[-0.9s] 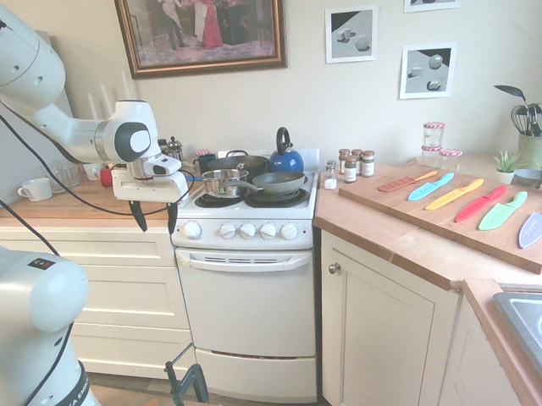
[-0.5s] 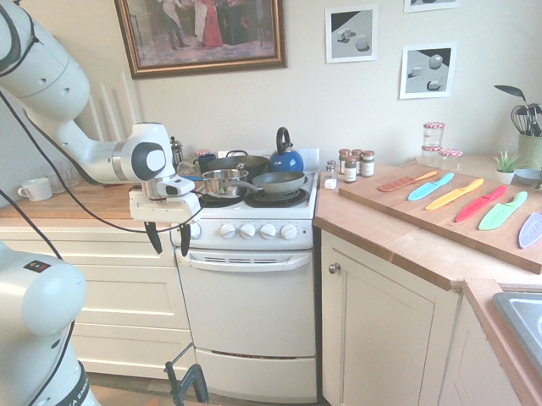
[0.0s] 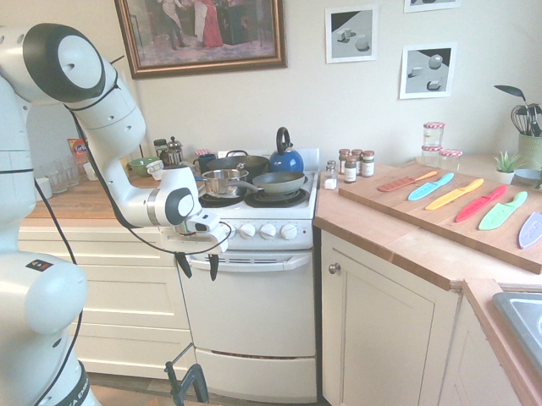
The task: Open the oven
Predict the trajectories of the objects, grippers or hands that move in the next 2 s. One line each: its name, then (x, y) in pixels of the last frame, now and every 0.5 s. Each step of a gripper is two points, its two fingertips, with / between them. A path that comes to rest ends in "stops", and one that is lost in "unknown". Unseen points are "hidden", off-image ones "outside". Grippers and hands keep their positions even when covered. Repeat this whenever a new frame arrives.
white oven door: (248, 302) (248, 302) (248, 302) (247, 305) (242, 315)
robot gripper: (190, 277)/(213, 280) (202, 264)/(226, 266) (209, 259)/(232, 260) (209, 273)/(233, 274) (205, 305)/(232, 308)

